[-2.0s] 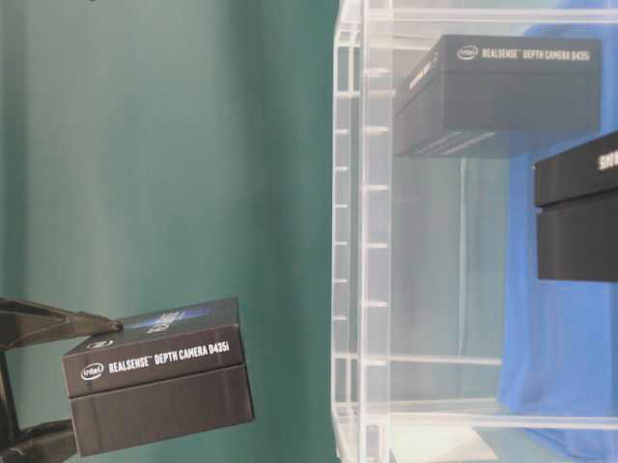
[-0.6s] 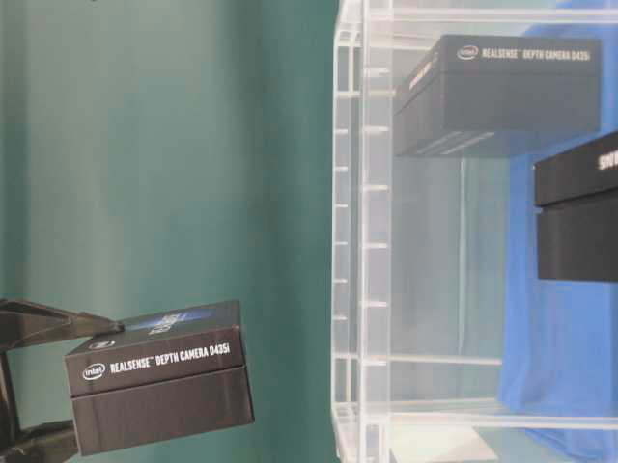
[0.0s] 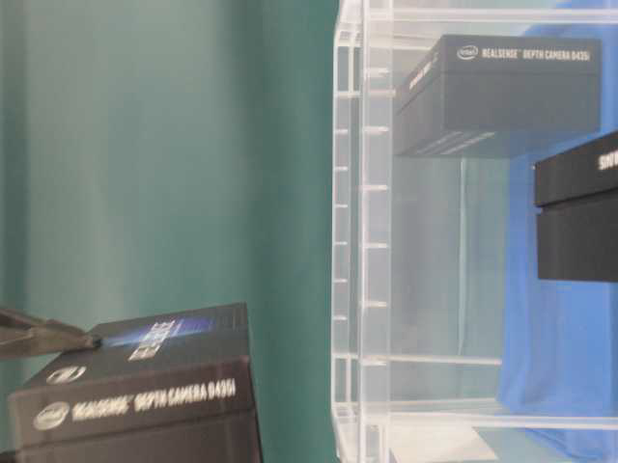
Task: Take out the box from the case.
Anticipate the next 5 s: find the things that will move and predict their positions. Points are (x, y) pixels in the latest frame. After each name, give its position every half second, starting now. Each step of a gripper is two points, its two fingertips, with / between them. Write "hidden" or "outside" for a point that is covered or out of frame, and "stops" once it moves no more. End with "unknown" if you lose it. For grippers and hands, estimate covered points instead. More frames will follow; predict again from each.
black RealSense camera box: (141, 401) (126, 429) (325, 440) (507, 453) (573, 460) (588, 455) (594, 455) stops
left gripper: (100, 341)/(104, 455) (31, 400)/(39, 461) (247, 440)/(250, 461) (460, 461)/(457, 461) (560, 461)/(556, 461) (581, 461)/(576, 461) (582, 461)/(577, 461) (432, 437)/(423, 461) (143, 407)/(141, 461) outside outside

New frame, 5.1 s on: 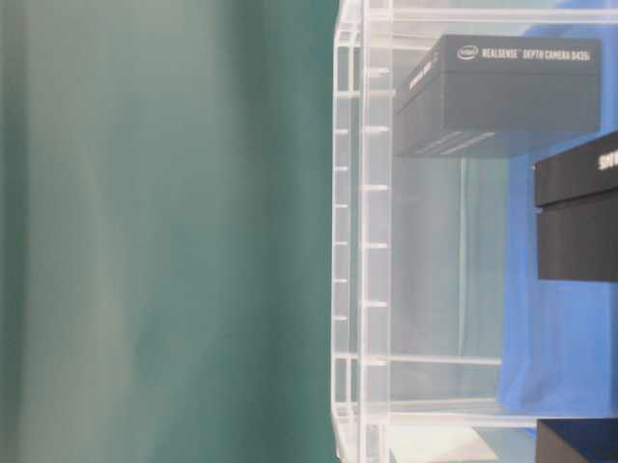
right gripper: outside outside outside outside outside outside outside (305, 160)/(316, 69) (305, 160)/(316, 69) (313, 155)/(323, 64) (355, 154)/(365, 62)

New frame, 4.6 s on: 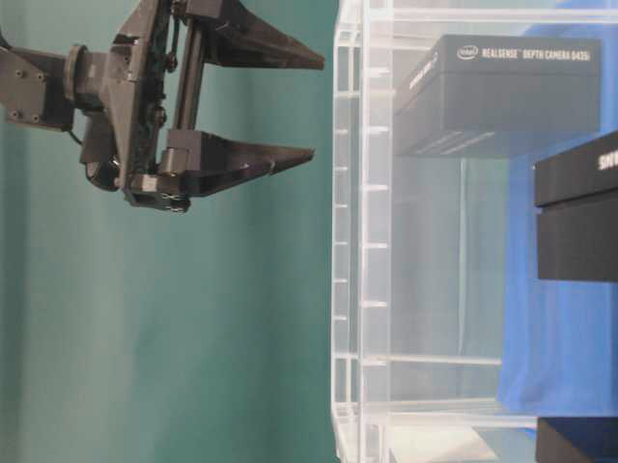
black RealSense camera box: (500, 97) (500, 97) (500, 98) (499, 98) (498, 99) (484, 92) (467, 84) (376, 87) (268, 93) (242, 92) (236, 89)
right gripper: (315, 153)/(324, 63) (364, 154)/(374, 61) (400, 154)/(410, 62) (420, 154)/(429, 64) (439, 154)/(447, 67) (431, 145)/(437, 61) (416, 134)/(420, 52) (331, 139)/(335, 56) (228, 147)/(235, 62) (205, 146)/(212, 61) (200, 143)/(207, 58)

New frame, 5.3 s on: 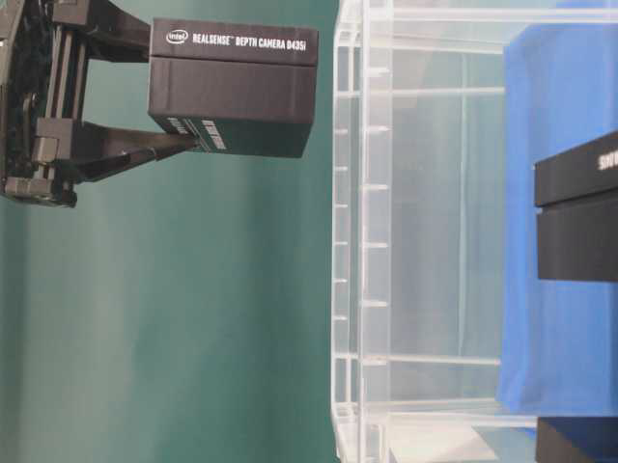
black RealSense camera box: (233, 87) (231, 84) (230, 80) (220, 64) (205, 40) (190, 15) (310, 7) (498, 5) (578, 10) (589, 8) (596, 8)
right gripper: (197, 142)/(204, 56) (195, 139)/(201, 53) (192, 137)/(198, 50) (176, 109)/(182, 39) (149, 64)/(157, 23) (123, 18)/(131, 7) (247, 0)/(254, 0) (459, 0)/(463, 0) (594, 0)/(596, 0) (608, 0)/(610, 0) (578, 0)/(577, 0)

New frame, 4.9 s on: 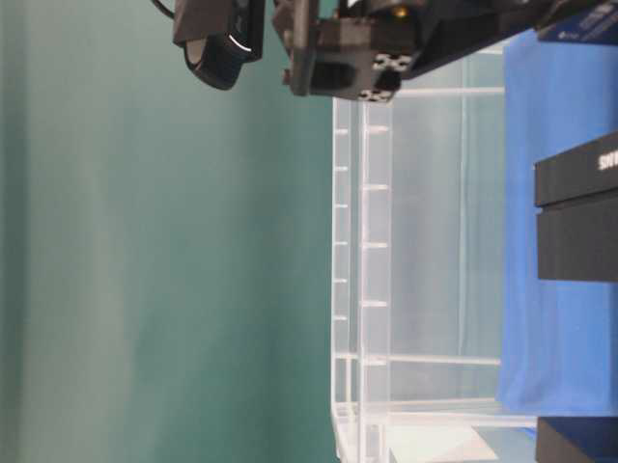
right gripper: (612, 0)/(612, 0) (430, 0)/(425, 0) outside outside outside outside outside outside outside outside outside

